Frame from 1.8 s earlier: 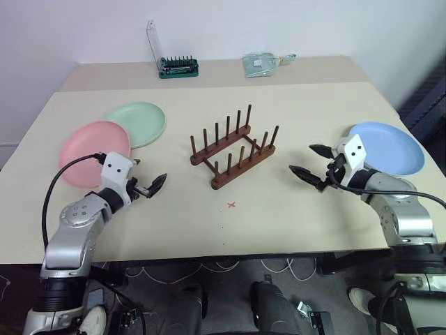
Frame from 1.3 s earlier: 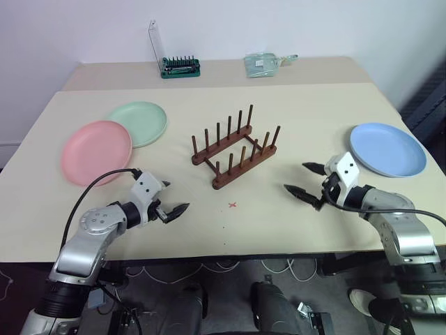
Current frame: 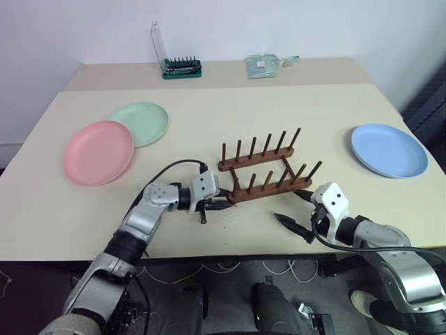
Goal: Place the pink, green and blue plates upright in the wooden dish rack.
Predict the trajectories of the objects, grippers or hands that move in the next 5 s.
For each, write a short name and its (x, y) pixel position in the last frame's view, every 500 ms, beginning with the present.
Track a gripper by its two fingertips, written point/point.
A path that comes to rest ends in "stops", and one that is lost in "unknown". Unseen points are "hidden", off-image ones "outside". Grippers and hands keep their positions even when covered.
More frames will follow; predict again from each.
wooden dish rack: (267, 170) (266, 166) (264, 159) (259, 147) (256, 143) stops
pink plate: (96, 154) (96, 154) (96, 154) (96, 154) (96, 154) (96, 154) (96, 144) (104, 105) (205, 71) (228, 72) (254, 76)
left gripper: (236, 204)/(232, 193) (232, 207)/(229, 200) (230, 196)/(227, 193) (222, 177)/(219, 174) (164, 156)/(148, 154) (88, 146)/(64, 146) (75, 158)/(67, 161) (64, 113)/(60, 112) (158, 67)/(153, 68) (183, 65)/(177, 67) (190, 120)/(182, 115)
right gripper: (274, 214)/(293, 191) (291, 207)/(299, 197) (299, 190)/(301, 186) (294, 176)/(297, 173) (280, 181)/(288, 169) (258, 188)/(273, 160) (255, 184)/(269, 154) (249, 164)/(265, 127) (218, 145)/(223, 105) (217, 135)/(218, 119) (247, 113)/(248, 106)

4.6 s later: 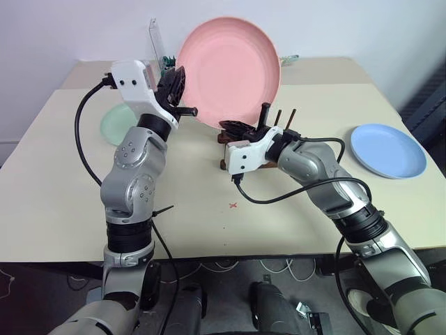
pink plate: (228, 73) (260, 77) (292, 80) (297, 90) (297, 110) (296, 118) stops
green plate: (133, 124) (133, 124) (133, 124) (133, 124) (133, 124) (133, 124) (133, 124) (133, 124) (144, 95) (206, 70) (255, 50)
left gripper: (183, 66)/(177, 68) (192, 133)/(183, 127) (201, 200)/(190, 186) (215, 205)/(204, 189) (218, 204)/(208, 188) (199, 172)/(179, 160) (130, 121)/(102, 131) (130, 133)/(119, 137) (116, 112)/(111, 112) (163, 79)/(158, 80) (201, 53)/(196, 55)
right gripper: (218, 133)/(219, 123) (254, 109)/(256, 102) (289, 84)/(293, 81) (299, 79)/(302, 77) (302, 83)/(305, 81) (303, 69)/(320, 56) (249, 101)/(266, 70) (229, 119)/(243, 88) (231, 125)/(245, 95) (230, 126)/(236, 93) (231, 123)/(230, 96)

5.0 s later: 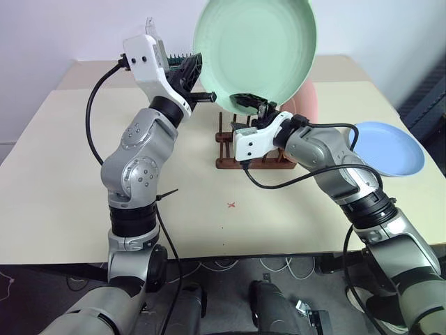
green plate: (255, 50) (251, 50) (247, 51) (250, 68) (259, 96) (262, 114) (263, 121) stops
blue plate: (387, 149) (387, 149) (387, 149) (387, 149) (387, 149) (387, 149) (387, 149) (387, 149) (387, 149) (400, 132) (359, 112)
left gripper: (201, 53)/(196, 55) (197, 98)/(188, 95) (194, 143)/(179, 134) (203, 178)/(186, 163) (216, 187)/(201, 169) (218, 187)/(203, 170) (218, 188)/(203, 170) (221, 190)/(206, 172) stops
right gripper: (231, 123)/(230, 96) (232, 98)/(234, 81) (233, 74)/(238, 66) (242, 66)/(247, 64) (256, 79)/(260, 78) (254, 83)/(261, 81) (263, 77)/(281, 69) (314, 110)/(343, 90) (359, 156)/(377, 142) (373, 149)/(379, 144) (336, 127)/(339, 124)

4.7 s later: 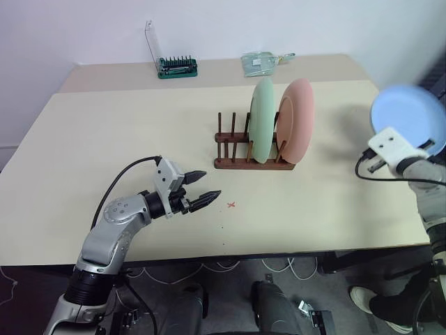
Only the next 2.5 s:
blue plate: (409, 121) (326, 106) (243, 90) (230, 108) (230, 120) (233, 120)
right gripper: (380, 140)/(383, 136) (307, 118)/(311, 115) (234, 96)/(239, 95) (223, 103)/(228, 101) (235, 100)/(249, 92) (266, 86)/(289, 62)

